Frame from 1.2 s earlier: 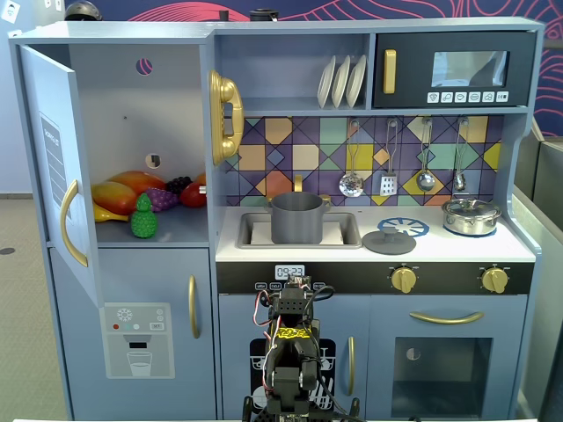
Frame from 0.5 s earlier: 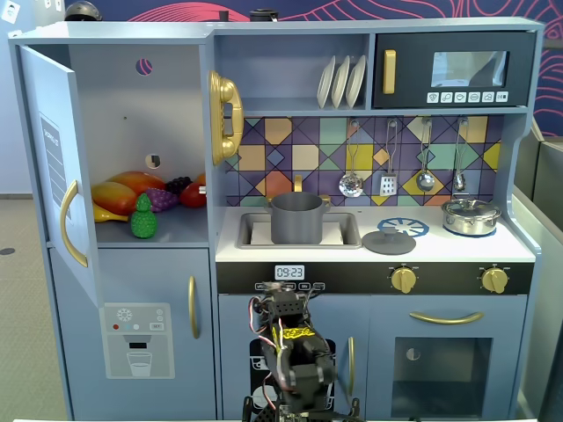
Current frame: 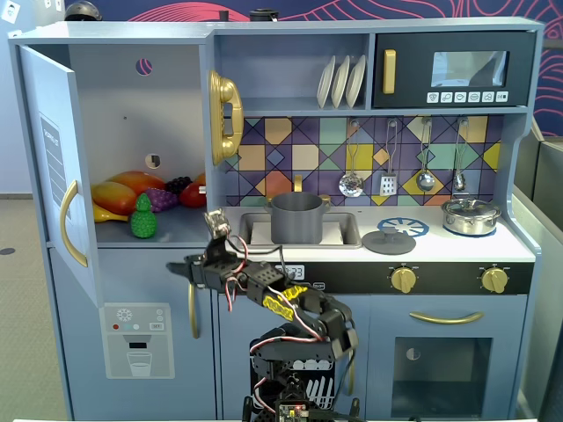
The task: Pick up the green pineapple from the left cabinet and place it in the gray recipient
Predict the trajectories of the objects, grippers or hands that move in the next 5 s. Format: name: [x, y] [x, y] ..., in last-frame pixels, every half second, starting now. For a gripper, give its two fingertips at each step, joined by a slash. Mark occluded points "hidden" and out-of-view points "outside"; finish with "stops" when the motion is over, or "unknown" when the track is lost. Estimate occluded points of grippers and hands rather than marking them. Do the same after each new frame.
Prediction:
green toy pineapple: [143, 218] [143, 218] [143, 218] [143, 218] [145, 208] [202, 188] hidden hidden hidden hidden hidden
black robot gripper: [166, 266]/[172, 264] [144, 239]/[160, 234] [133, 228]/[160, 220] [128, 224]/[155, 218] [129, 215]/[155, 208] [187, 196]/[212, 190] [259, 190]/[284, 188] [283, 202]/[304, 202] [287, 218]/[300, 218] [290, 237]/[296, 237] [290, 267]/[296, 267]

